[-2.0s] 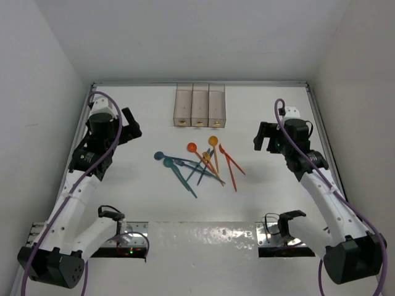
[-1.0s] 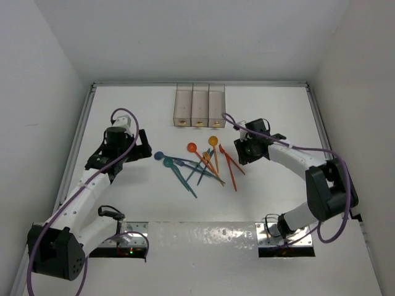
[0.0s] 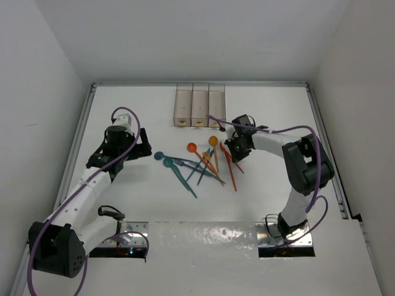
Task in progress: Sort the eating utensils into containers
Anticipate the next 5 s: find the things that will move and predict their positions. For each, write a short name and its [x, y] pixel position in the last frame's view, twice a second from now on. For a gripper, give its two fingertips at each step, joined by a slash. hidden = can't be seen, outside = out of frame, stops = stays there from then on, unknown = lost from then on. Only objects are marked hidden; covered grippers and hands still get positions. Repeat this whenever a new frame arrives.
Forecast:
orange fork: [231, 157] [217, 83] [217, 96] [218, 108] stops
yellow fork: [213, 167] [213, 167] [213, 167] [213, 167] [213, 167] [213, 167] [214, 167] [211, 163] [212, 132] [220, 90] [218, 104]
robot's right gripper: [234, 161]/[234, 160] [220, 89]/[220, 89] [217, 100]/[217, 100] [215, 104]/[223, 104] [216, 131]/[220, 130] [215, 164]/[218, 162] [213, 168]/[216, 166] [212, 166]/[213, 166] [209, 132]/[209, 131] [220, 86]/[220, 86] [214, 103]/[219, 103]

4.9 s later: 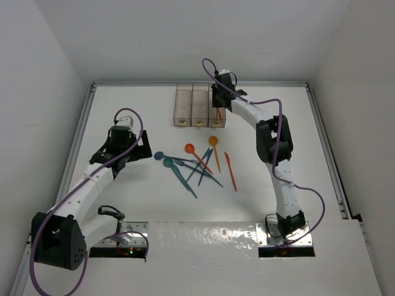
teal fork: [207, 173] [207, 173] [207, 173] [207, 173] [207, 173] hidden hidden [219, 107] hidden hidden [222, 106]
blue fork: [191, 168] [191, 168] [191, 168] [190, 168] [189, 168] [189, 168] [189, 168] [189, 168] [189, 168] [189, 168] [191, 158]
robot's right gripper: [215, 103]/[219, 103] [217, 112]/[222, 110] [220, 167]/[223, 165] [215, 182]/[220, 177] [212, 178]/[213, 177] [215, 143]/[215, 143] [215, 98]/[216, 98] [218, 107]/[221, 107] [212, 109]/[216, 108] [199, 163]/[203, 159] [198, 173]/[201, 169]

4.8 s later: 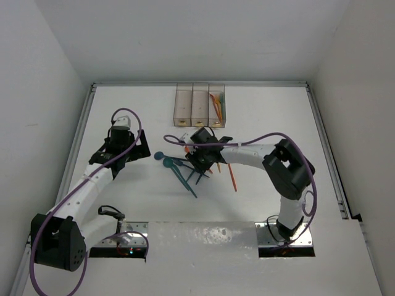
blue fork: [189, 168] [194, 140] [206, 101] [216, 99] [217, 106] [217, 107] [217, 107] [217, 107] hidden hidden hidden
orange knife: [230, 171] [230, 171] [230, 171] [230, 171] [230, 171] [230, 171] [230, 171] [230, 171] [214, 135] [200, 105] [199, 99]
robot's right gripper: [198, 171]/[201, 166] [199, 170]/[199, 170] [210, 109]/[210, 109] [215, 105]/[216, 105] [214, 110]/[221, 110] [237, 142]/[244, 141] [231, 171]/[239, 169] [231, 174]/[233, 174] [220, 147]/[221, 147] [197, 105]/[197, 105] [203, 101]/[204, 101]

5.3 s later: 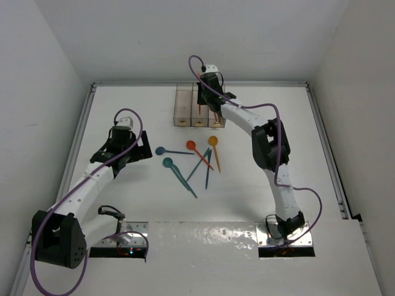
orange knife: [199, 93] [197, 105] [197, 108] stops
teal knife: [184, 180] [184, 180] [184, 180] [184, 180] [184, 181] [184, 181] [185, 181] [185, 181] [185, 181] [187, 156] [198, 93]
robot's left gripper: [129, 155]/[150, 151] [129, 155]/[150, 151] [129, 155]/[151, 151] [127, 155]/[148, 150] [121, 157]/[143, 150] [119, 158]/[140, 150] [119, 158]/[140, 150] [119, 158]/[140, 150] [119, 158]/[140, 150] [122, 157]/[143, 149] [126, 154]/[147, 148]
robot's right gripper: [200, 97]/[201, 97] [198, 104]/[202, 104] [212, 112]/[217, 112] [199, 173]/[205, 169] [194, 190]/[199, 186] [192, 190]/[197, 186] [190, 183]/[196, 180] [185, 183]/[189, 180] [186, 184]/[187, 183] [187, 161]/[188, 161] [199, 95]/[200, 95]

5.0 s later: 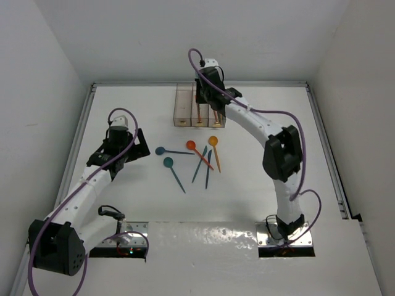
teal knife: [197, 92] [201, 102] [206, 107] [206, 107] [206, 107] [206, 107] [206, 107] hidden [206, 107] stops
blue knife: [208, 168] [208, 168] [208, 168] [208, 168] [208, 168] [209, 169] [225, 164] [207, 114] [197, 93] [198, 102] [199, 107]
robot's right gripper: [199, 95]/[200, 95] [201, 101]/[203, 101] [212, 107]/[216, 107] [209, 166]/[214, 165] [205, 173]/[210, 173] [211, 174]/[212, 174] [227, 169]/[228, 169] [208, 116]/[209, 115] [199, 98]/[199, 98] [198, 106]/[203, 105] [205, 125]/[212, 124]

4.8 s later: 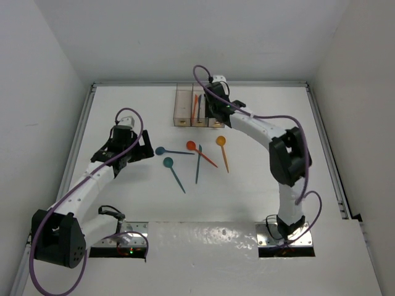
teal knife: [198, 164] [198, 164] [197, 164] [199, 167] [200, 166] [202, 121] [200, 105] stops
orange spoon: [201, 154] [201, 154] [200, 153] [199, 153] [178, 155] [174, 160] stops
robot's left gripper: [132, 155]/[153, 151] [129, 155]/[150, 150] [127, 155]/[148, 150] [127, 155]/[148, 149] [128, 155]/[148, 149] [128, 155]/[149, 150] [132, 156]/[152, 151] [147, 162]/[162, 157] [161, 171]/[170, 167] [169, 173]/[176, 169] [171, 173]/[174, 172]
robot's right gripper: [209, 111]/[213, 111] [199, 156]/[206, 155] [197, 165]/[201, 165] [200, 170]/[201, 170] [199, 166]/[200, 165] [206, 125]/[206, 125] [197, 102]/[198, 102] [199, 97]/[203, 97] [214, 117]/[222, 117] [232, 142]/[241, 142] [239, 153]/[247, 153]

